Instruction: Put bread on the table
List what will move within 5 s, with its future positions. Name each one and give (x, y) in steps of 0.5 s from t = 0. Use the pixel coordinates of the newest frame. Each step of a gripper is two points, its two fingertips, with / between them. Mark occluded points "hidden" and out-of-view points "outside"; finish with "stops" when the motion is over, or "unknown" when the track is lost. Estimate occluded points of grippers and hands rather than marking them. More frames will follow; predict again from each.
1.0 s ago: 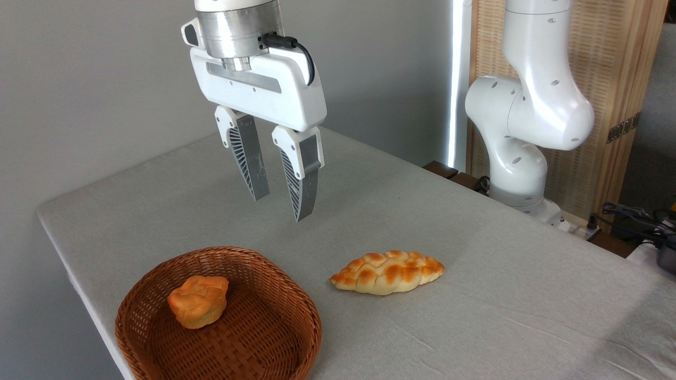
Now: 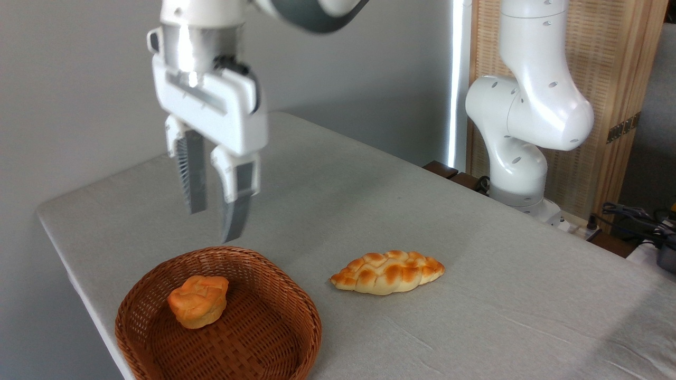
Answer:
small round orange bread roll: (199, 302) (199, 302) (199, 302) (200, 302) (177, 281) (243, 253) (309, 225) (312, 233) stops
robot gripper: (198, 211)/(231, 240) (198, 265)/(223, 296) (191, 286)/(212, 316) (195, 296)/(205, 308) (174, 269)/(185, 282) (239, 244)/(251, 256) (303, 220)/(318, 230) (297, 216)/(318, 235) (278, 205)/(304, 230) (243, 186)/(276, 211) (249, 182)/(287, 206)

